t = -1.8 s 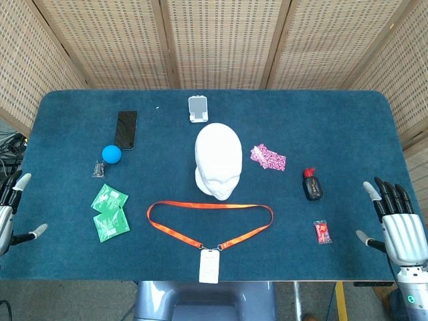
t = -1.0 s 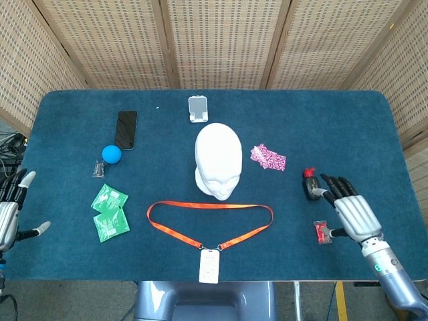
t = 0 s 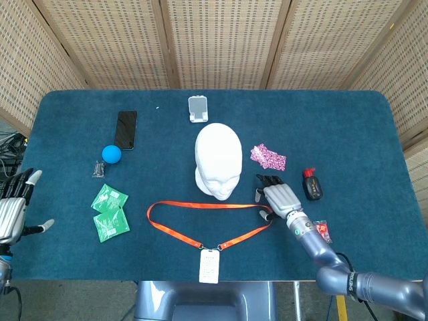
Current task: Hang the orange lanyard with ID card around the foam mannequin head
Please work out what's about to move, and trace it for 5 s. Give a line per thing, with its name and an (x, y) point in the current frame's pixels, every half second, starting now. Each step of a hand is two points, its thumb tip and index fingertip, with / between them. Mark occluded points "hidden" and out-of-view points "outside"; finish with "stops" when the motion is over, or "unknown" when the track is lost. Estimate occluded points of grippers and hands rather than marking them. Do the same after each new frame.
left robot hand: (53, 221)/(41, 171) (53, 220)/(41, 171) (56, 220)/(46, 171) (93, 211)/(94, 168) (144, 203)/(148, 183) (161, 204)/(165, 195) (167, 205)/(169, 199) (168, 204)/(169, 200) (168, 204)/(170, 200) (168, 203)/(171, 200) (169, 184)/(172, 181)
right robot hand: (261, 212)/(257, 201) (260, 212)/(257, 201) (261, 209)/(260, 204) (261, 209)/(260, 205) (261, 210)/(260, 206) (260, 210)/(259, 207) (260, 211)/(259, 207) (259, 213)/(258, 209) (259, 216)/(258, 212) (259, 218)/(258, 214) (255, 203)/(253, 199)

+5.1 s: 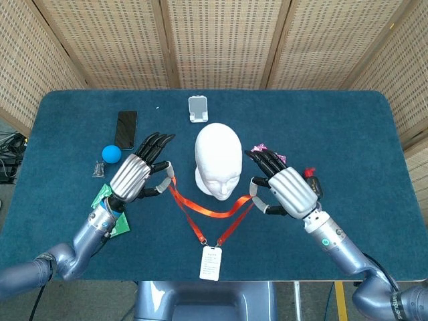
orange lanyard with ID card: (211, 229) (217, 194) (216, 174) (216, 154) (220, 174) (220, 174) (220, 174) (220, 174) (220, 174) (221, 181) (223, 192)
left robot hand: (170, 179)/(173, 176) (171, 153)/(173, 149) (167, 133)/(169, 129) (160, 125)/(159, 112) (150, 139)/(138, 86) (100, 161)/(85, 110) (69, 191)/(52, 141) (66, 197)/(49, 147) (67, 197)/(51, 147) stops
right robot hand: (253, 199)/(252, 195) (246, 172)/(246, 168) (248, 142)/(247, 138) (260, 110)/(263, 97) (273, 126)/(285, 77) (322, 141)/(324, 104) (324, 186)/(316, 157) (288, 211)/(275, 190) (265, 214)/(254, 195) (264, 220)/(252, 202) (266, 243)/(252, 226)

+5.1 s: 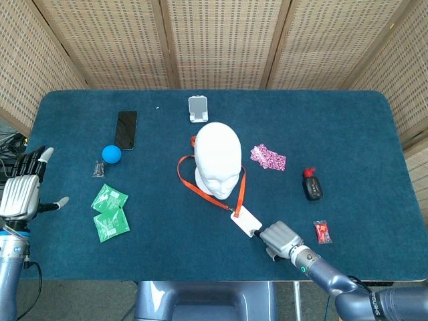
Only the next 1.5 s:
orange lanyard with ID card: (223, 194) (226, 206) (227, 211) (227, 211)
left robot hand: (68, 198)/(53, 148) (68, 198)/(52, 148) (68, 200)/(53, 149) (63, 208)/(47, 158)
right robot hand: (267, 249)/(251, 231) (264, 263)/(249, 249) (278, 240)/(260, 228) (322, 217)/(312, 186)

